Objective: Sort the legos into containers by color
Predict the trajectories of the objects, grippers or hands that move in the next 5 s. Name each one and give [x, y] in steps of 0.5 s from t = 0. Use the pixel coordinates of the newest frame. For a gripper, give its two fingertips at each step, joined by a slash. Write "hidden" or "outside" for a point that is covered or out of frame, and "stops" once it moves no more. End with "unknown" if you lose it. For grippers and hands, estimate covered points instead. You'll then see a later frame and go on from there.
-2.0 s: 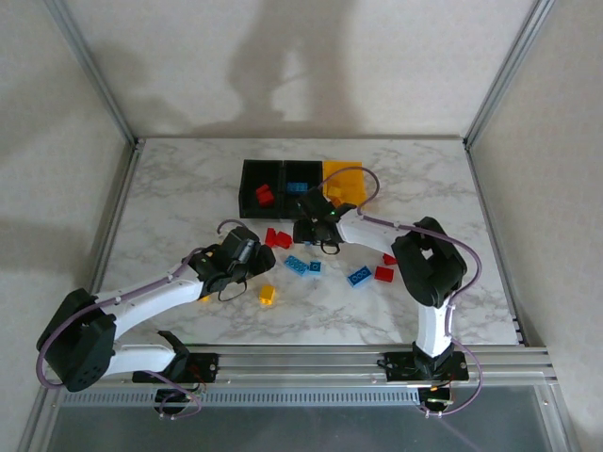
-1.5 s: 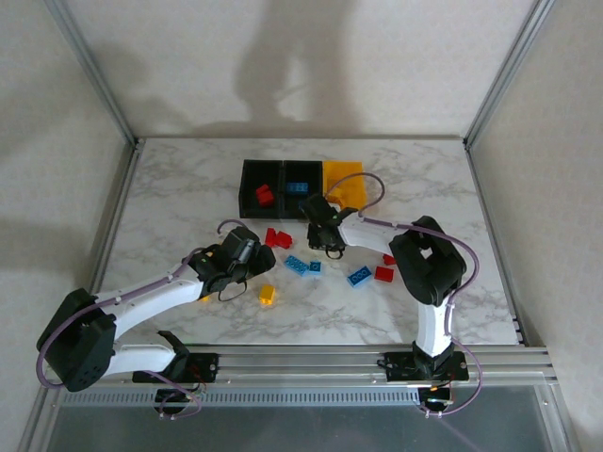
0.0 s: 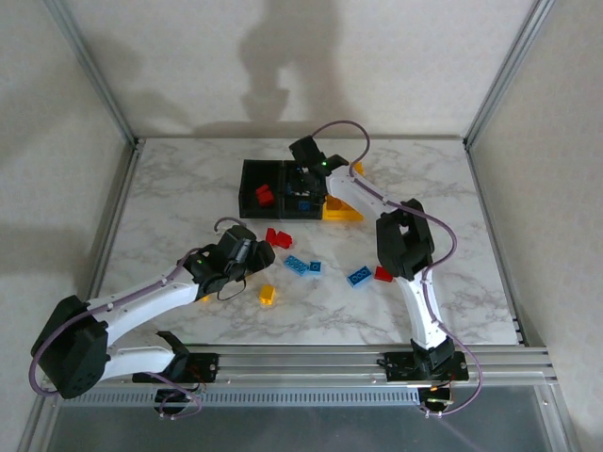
robot's left gripper: [250, 259]/[268, 251] [250, 260]/[268, 252] [249, 259]/[267, 251] [258, 255]/[276, 249] [266, 243]/[285, 238] [259, 239]/[276, 236] [257, 236]/[273, 234] [259, 236]/[271, 234] [261, 235]/[271, 233] [261, 234]/[270, 233] [251, 241]/[266, 239]
robot's right gripper: [298, 188]/[304, 188] [295, 193]/[304, 194] [294, 188]/[306, 189] [318, 205]/[334, 206] [343, 230]/[358, 231] [344, 231]/[359, 233] [341, 231]/[356, 233] stops

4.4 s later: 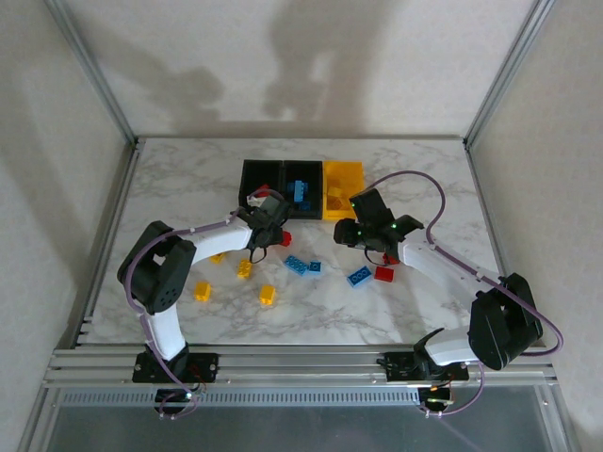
robot's left gripper: [261, 234]/[271, 233] [252, 240]/[266, 239] [250, 242]/[268, 240] [256, 241]/[272, 239] [257, 236]/[266, 235] [256, 191]/[265, 190] [264, 174]/[273, 172] [262, 179]/[277, 176] [267, 209]/[286, 205] [281, 237]/[306, 231] [281, 234]/[293, 231]

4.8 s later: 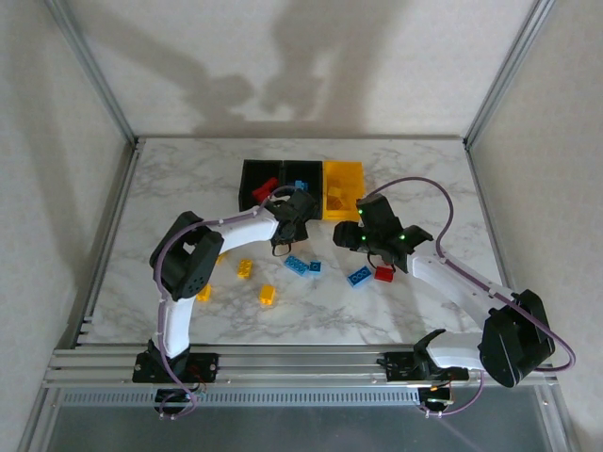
robot's left gripper: [282, 236]/[298, 232] [270, 216]/[282, 213] [247, 188]/[259, 184] [253, 182]/[266, 180] [254, 179]/[270, 175] [251, 176]/[269, 172] [254, 203]/[274, 199] [239, 241]/[261, 238] [234, 265]/[256, 263] [245, 261]/[253, 261] [289, 219]/[296, 218]

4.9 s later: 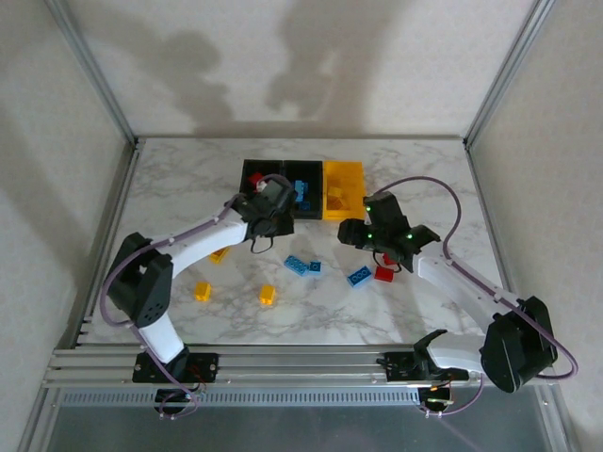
robot's left gripper: [279, 224]/[286, 224] [323, 198]/[330, 198] [341, 190]/[350, 189] [339, 192]/[354, 190] [321, 197]/[338, 196] [275, 245]/[294, 245] [259, 276]/[280, 277] [266, 292]/[275, 293] [286, 259]/[294, 260] [326, 211]/[334, 211] [338, 194]/[348, 194]
robot's right gripper: [343, 232]/[358, 235] [360, 229]/[375, 234] [366, 231]/[381, 236] [367, 231]/[382, 237] [361, 231]/[377, 237] [326, 242]/[341, 241] [325, 250]/[339, 247] [325, 250]/[339, 248] [342, 239]/[357, 239] [366, 233]/[381, 238] [369, 237]/[384, 242]

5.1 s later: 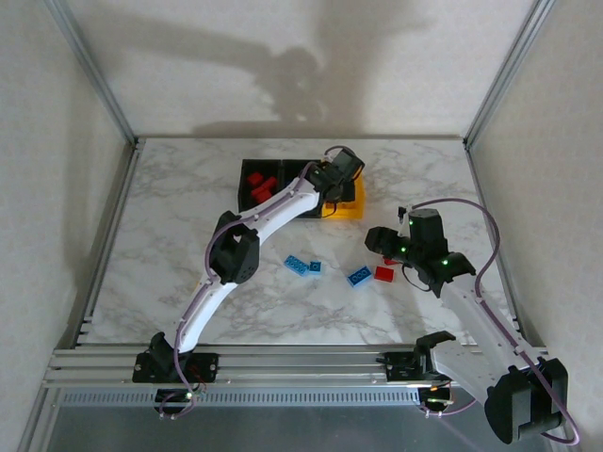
red lego brick: [392, 257] [392, 257] [392, 257] [392, 257] [389, 247] hidden hidden hidden [252, 198] stops
robot's left gripper: [336, 192]/[349, 192] [340, 188]/[358, 188] [317, 207]/[336, 207] [289, 235]/[309, 234] [277, 238]/[297, 235] [231, 238]/[249, 228] [218, 242]/[234, 231] [216, 244]/[233, 232] [213, 251]/[233, 237] [205, 252]/[233, 241] [213, 248]/[240, 242]
robot's right gripper: [369, 237]/[384, 242] [370, 237]/[386, 243] [382, 242]/[404, 251] [383, 253]/[404, 259] [382, 244]/[395, 247] [319, 195]/[332, 197] [266, 182]/[278, 183] [252, 184]/[269, 185] [259, 183]/[277, 183] [305, 213]/[324, 213] [328, 218]/[346, 219]

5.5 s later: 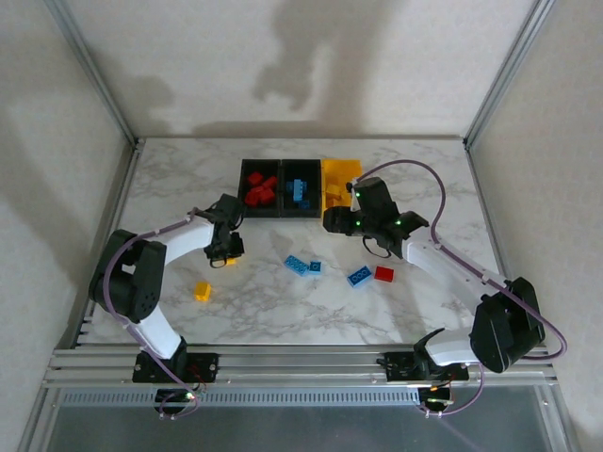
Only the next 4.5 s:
yellow rectangular lego brick: [229, 255] [285, 222] [314, 206] [324, 202] [334, 198] [338, 197] [338, 197] [338, 197] [338, 197] hidden
blue rectangular lego brick: [359, 277] [359, 277] [359, 277] [359, 277] [359, 277] [360, 277] [362, 278] [360, 268] [342, 226] [322, 194]
robot's left gripper: [225, 255]/[233, 253] [282, 218]/[290, 217] [332, 193]/[340, 192] [334, 188]/[352, 186] [312, 200]/[332, 198] [268, 244]/[289, 241] [264, 248]/[285, 245] [261, 255]/[282, 251] [258, 251]/[278, 246] [254, 252]/[273, 246]
robot's right gripper: [328, 219]/[346, 220] [349, 221]/[367, 224] [364, 228]/[382, 232] [368, 228]/[385, 233] [365, 233]/[383, 238] [357, 260]/[377, 269] [352, 278]/[372, 290] [356, 278]/[366, 284] [334, 225]/[340, 228] [308, 189]/[315, 190]

